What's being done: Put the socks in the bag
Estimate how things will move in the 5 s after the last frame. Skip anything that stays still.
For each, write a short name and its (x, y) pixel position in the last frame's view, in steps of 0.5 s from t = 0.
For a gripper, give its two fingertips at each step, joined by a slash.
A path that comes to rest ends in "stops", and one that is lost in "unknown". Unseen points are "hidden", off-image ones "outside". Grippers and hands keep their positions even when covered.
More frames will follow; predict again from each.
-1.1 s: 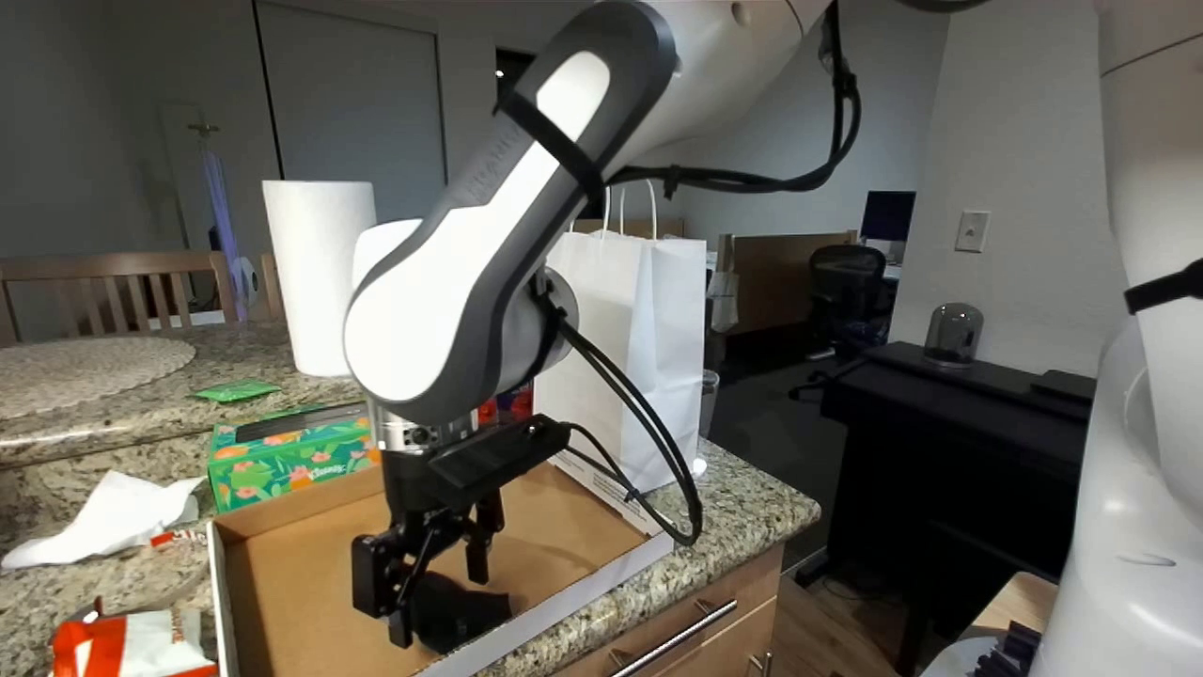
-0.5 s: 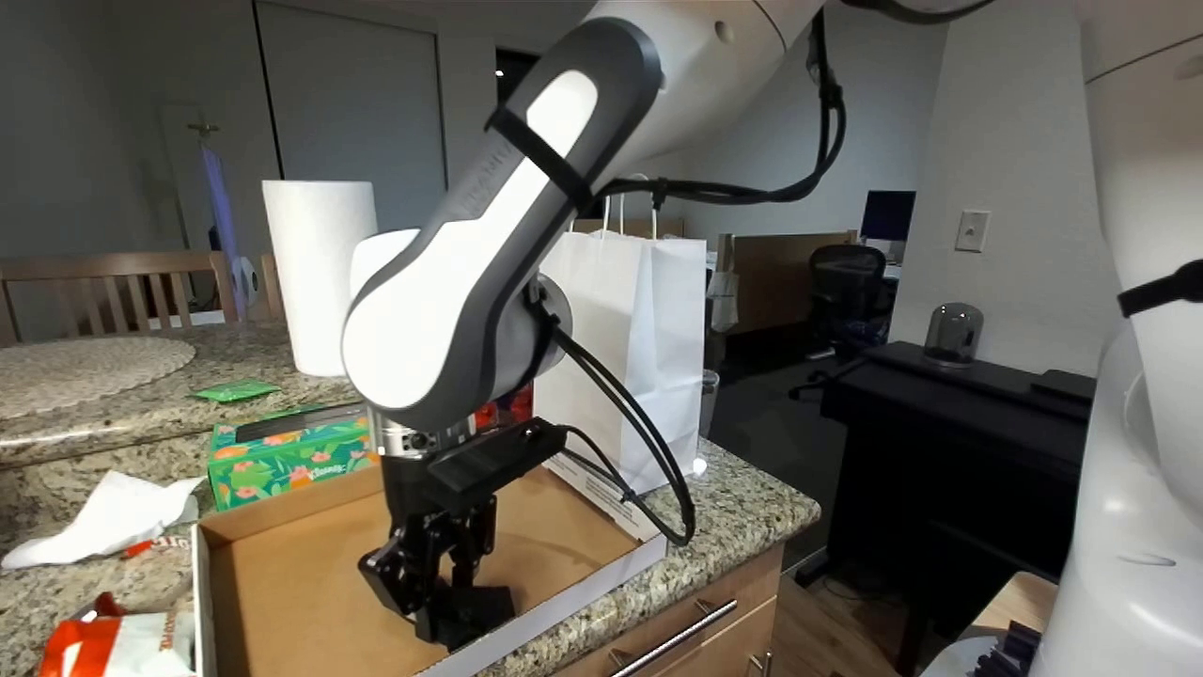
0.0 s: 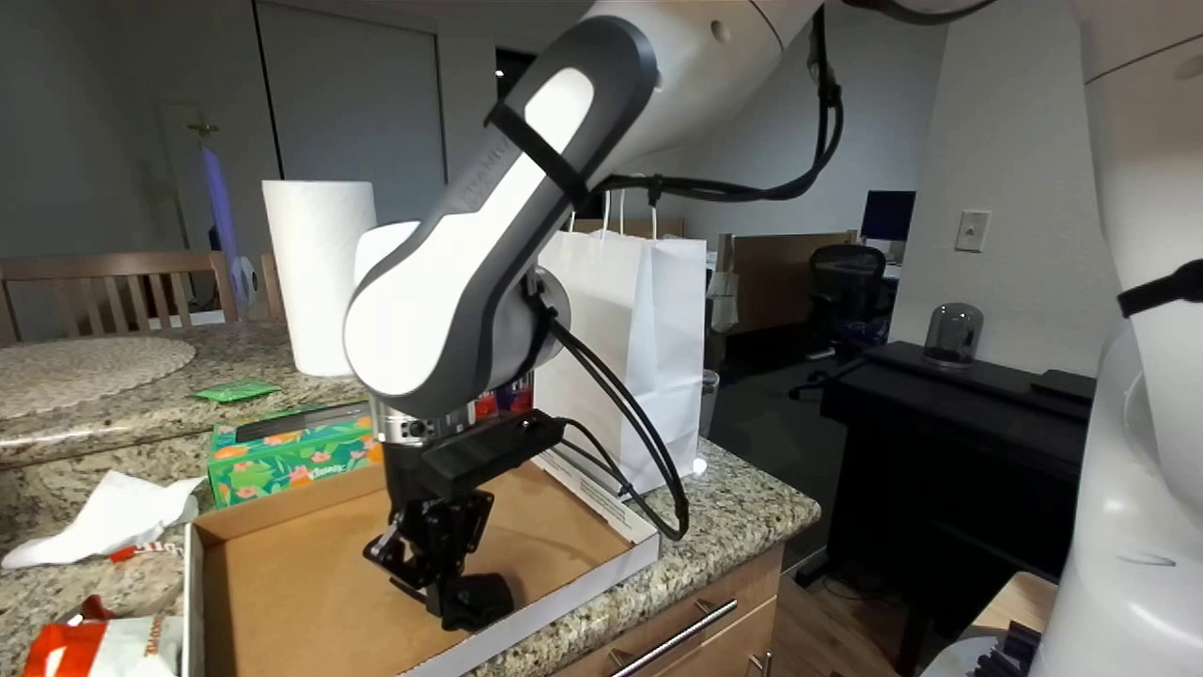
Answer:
black socks: (470, 600) (480, 491) (491, 381) (536, 291) (586, 204) (633, 126) (626, 183) (620, 229) hidden hidden hidden
gripper: (449, 604)/(440, 611) (465, 565)/(456, 571) (473, 399)/(465, 402) (494, 204)/(485, 202) (583, 94)/(575, 91) (625, 143)/(617, 140) (611, 223)/(604, 220) (620, 220)/(593, 209) (616, 142)/(555, 113) (547, 125)/(458, 103) (470, 278)/(384, 295)

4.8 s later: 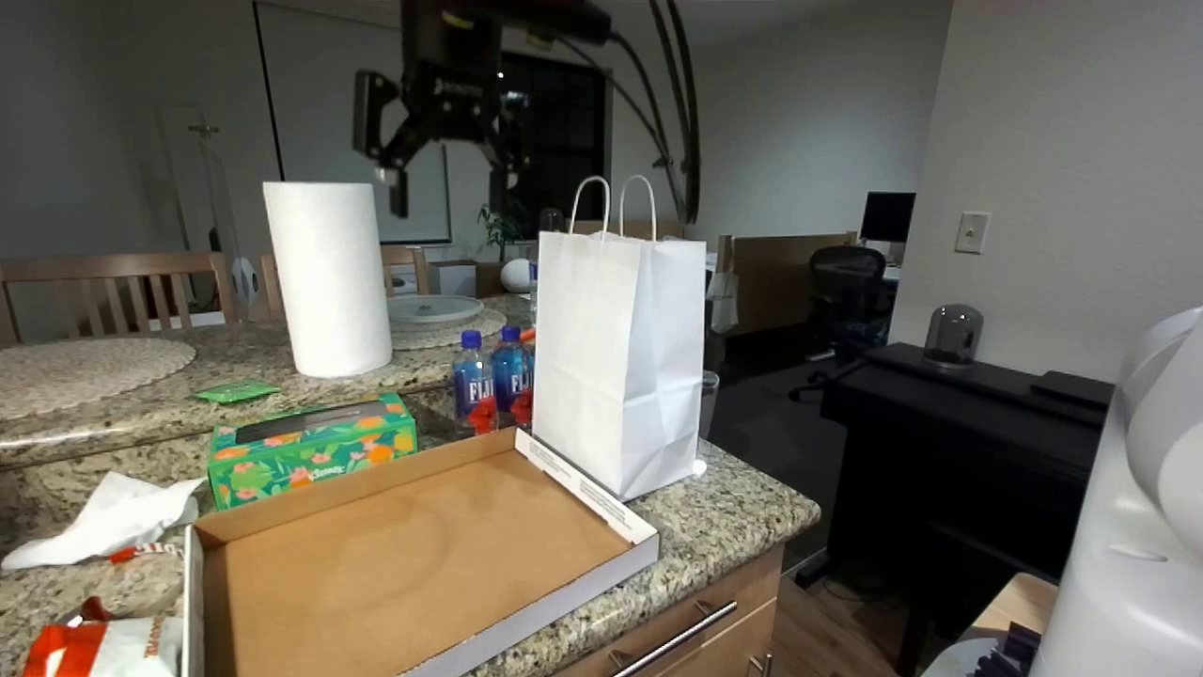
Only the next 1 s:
gripper: (495, 211)/(406, 213) (464, 354)/(379, 376) (472, 399)/(391, 418)

